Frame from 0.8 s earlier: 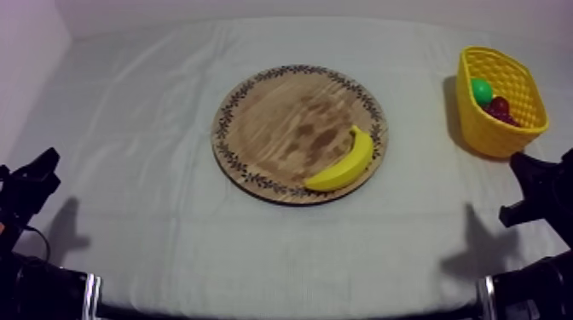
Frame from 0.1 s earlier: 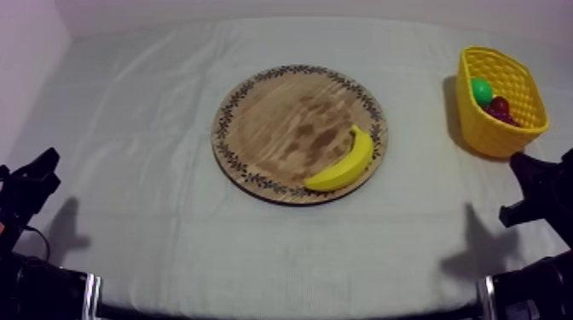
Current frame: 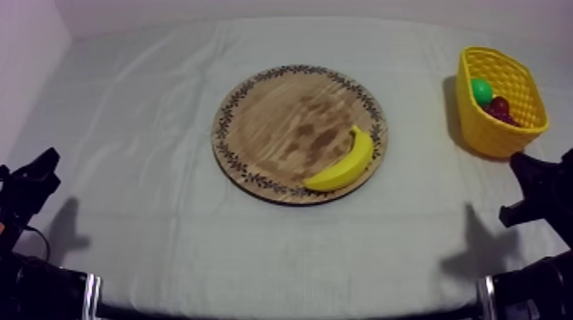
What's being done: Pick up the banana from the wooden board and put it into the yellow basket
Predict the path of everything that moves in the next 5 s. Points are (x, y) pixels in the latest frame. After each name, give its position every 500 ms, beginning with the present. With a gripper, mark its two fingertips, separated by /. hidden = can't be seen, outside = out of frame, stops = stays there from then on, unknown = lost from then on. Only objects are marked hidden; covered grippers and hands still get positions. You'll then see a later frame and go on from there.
robot's right gripper: (521, 167)/(521, 167) (521, 167)/(521, 167) (534, 150)/(534, 150) (541, 69)/(542, 69) (481, 64)/(481, 63) (443, 101)/(443, 98) (427, 116)/(422, 73) (422, 151)/(415, 81) (397, 180)/(383, 116) (365, 181)/(357, 126) (363, 173)/(358, 128)

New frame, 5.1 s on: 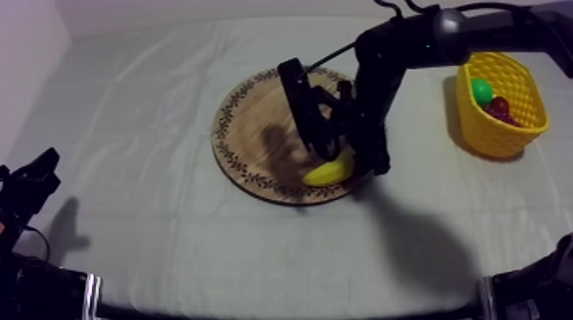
yellow banana: (345, 163) (344, 155) (353, 82) (438, 6) (484, 34) (487, 78) (477, 104) stops
robot's right gripper: (363, 171)/(358, 129) (364, 165)/(361, 143) (375, 95)/(375, 74) (445, 22)/(454, 7) (500, 40)/(514, 31) (509, 62)/(544, 47) (531, 35)/(556, 29) (549, 64)/(551, 64) (519, 153)/(520, 153) (513, 172)/(514, 172) (513, 168)/(514, 167)

